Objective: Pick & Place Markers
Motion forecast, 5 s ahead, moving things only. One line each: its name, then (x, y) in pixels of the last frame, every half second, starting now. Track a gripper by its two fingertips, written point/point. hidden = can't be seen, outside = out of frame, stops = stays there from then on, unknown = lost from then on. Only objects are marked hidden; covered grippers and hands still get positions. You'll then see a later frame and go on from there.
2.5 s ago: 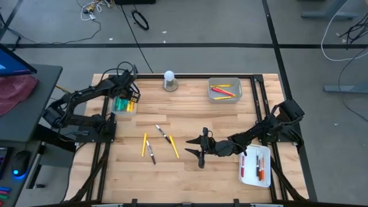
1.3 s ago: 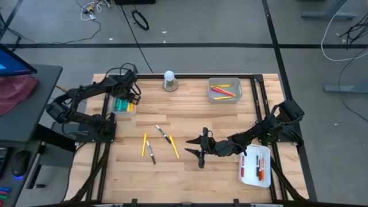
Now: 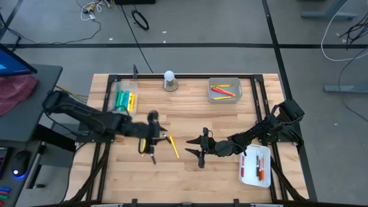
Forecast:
white marker with black cap: (163, 134) (163, 134) (163, 134) (164, 135) (162, 133) (173, 135) (184, 141) (195, 147) (208, 150) hidden hidden
robot's left gripper: (167, 130)/(166, 137) (167, 133)/(166, 140) (164, 130)/(162, 137) (160, 134)/(159, 137) (158, 136)/(158, 138) (170, 132)/(170, 133) (186, 143)/(185, 144) (188, 144)/(187, 145) stops
robot's right gripper: (185, 149)/(186, 142) (185, 149)/(186, 142) (185, 149)/(186, 142) (185, 149)/(186, 142) (185, 149)/(186, 142) (187, 150)/(188, 143) (185, 145)/(187, 139) (188, 147)/(189, 141) (195, 147)/(195, 146) (234, 155)/(234, 154) (252, 166)/(253, 165)

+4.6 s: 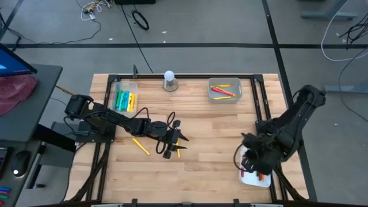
yellow pen: (178, 146) (178, 146) (178, 146) (178, 146) (178, 146) (178, 146) (178, 146) (178, 146) (178, 146) (180, 144) (183, 140)
robot's left gripper: (189, 141)/(187, 148) (189, 141)/(187, 148) (189, 141)/(187, 148) (189, 141)/(187, 148) (189, 141)/(187, 148) (189, 141)/(187, 148) (188, 141)/(187, 148) (179, 141)/(178, 148) (162, 139)/(162, 145) (163, 136)/(165, 143) (164, 135)/(166, 142)
robot's right gripper: (244, 155)/(244, 154) (250, 168)/(252, 168) (250, 168)/(252, 168) (252, 167)/(254, 166) (249, 165)/(252, 163) (246, 167)/(248, 165) (217, 151)/(218, 148) (195, 151)/(197, 144) (175, 144)/(180, 136) (177, 139)/(181, 134) (185, 136)/(185, 135)

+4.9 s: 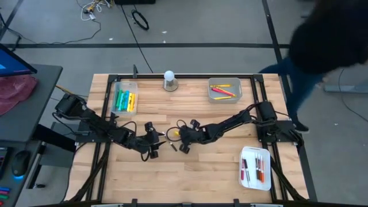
yellow pen: (183, 140) hidden hidden hidden (221, 93) stops
yellow pen: hidden hidden (141, 146) (141, 146) (141, 146) (141, 146) (141, 146) (141, 146) (144, 142) (145, 138) (145, 136)
robot's left gripper: (164, 135)/(166, 142) (165, 135)/(166, 142) (167, 134)/(169, 141) (168, 133)/(169, 139) (168, 133)/(169, 139) (169, 133)/(171, 140) (171, 143)/(169, 150) (136, 143)/(140, 148) (134, 141)/(141, 144) (139, 130)/(145, 134) (145, 129)/(152, 132)
robot's right gripper: (184, 137)/(185, 135) (195, 126)/(195, 125) (228, 92)/(228, 91) (221, 89)/(221, 88) (218, 91)/(218, 88) (219, 92)/(219, 90) (192, 134)/(192, 133) (196, 143)/(196, 143) (196, 142)/(196, 141) stops

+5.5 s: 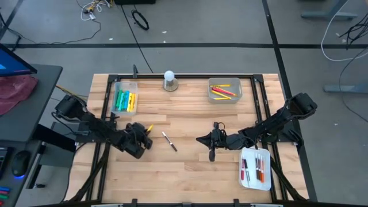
yellow pen: (145, 134) (162, 141) (171, 145) (175, 146) (187, 146) (216, 140) (232, 105) (221, 90) stops
robot's left gripper: (148, 132)/(149, 133) (168, 139)/(169, 141) (175, 140)/(175, 142) (181, 144)/(181, 146) (182, 139)/(182, 147) (180, 137)/(182, 147) (180, 136)/(182, 144) (180, 133)/(183, 142) (180, 134)/(182, 142) (180, 134)/(182, 142) (172, 151)/(170, 159)
robot's right gripper: (196, 140)/(196, 139) (196, 144)/(196, 143) (175, 150)/(176, 142) (168, 149)/(169, 142) (174, 146)/(175, 145) (210, 143)/(211, 142) (242, 109)/(242, 108) (231, 90)/(231, 89) (231, 94)/(231, 92) (230, 92)/(231, 87) (211, 106)/(213, 102)

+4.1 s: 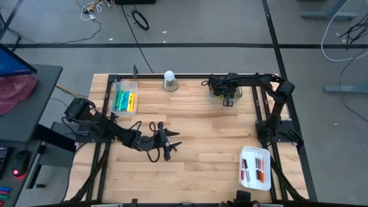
white marker with brown cap: (170, 141) (170, 141) (170, 141) (170, 141) (170, 143) (170, 144) (177, 142) (184, 139) (189, 140) (207, 145) (238, 160)
robot's left gripper: (180, 134)/(182, 142) (179, 135)/(181, 144) (171, 150)/(169, 158) (169, 135)/(168, 143) (168, 140)/(166, 145) (166, 142)/(166, 144) (182, 141)/(182, 142) (187, 138)/(187, 139) (187, 137)/(187, 139) (187, 139)/(186, 147) (186, 139)/(185, 148)
robot's right gripper: (230, 94)/(230, 91) (228, 93)/(229, 88) (205, 113)/(207, 109) (203, 140)/(203, 137) (200, 141)/(200, 138) (199, 141)/(199, 138) (200, 144)/(200, 140) (195, 143)/(196, 135) (191, 141)/(192, 138) (201, 144)/(201, 143) (238, 153)/(238, 152)

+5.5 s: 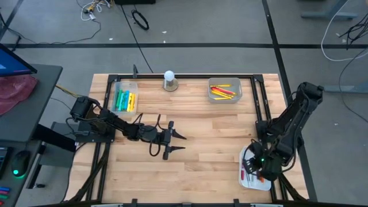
robot's left gripper: (186, 139)/(185, 148) (186, 139)/(185, 148) (186, 139)/(185, 148) (186, 139)/(185, 147) (186, 139)/(185, 147) (186, 137)/(186, 145) (186, 135)/(186, 144) (186, 135)/(186, 143) (182, 133)/(182, 133) (161, 124)/(161, 124) (145, 122)/(145, 122)
robot's right gripper: (250, 165)/(251, 165) (251, 163)/(254, 162) (249, 165)/(252, 163) (230, 115)/(233, 112) (219, 122)/(219, 119) (234, 117)/(234, 117) (227, 124)/(227, 124) stops

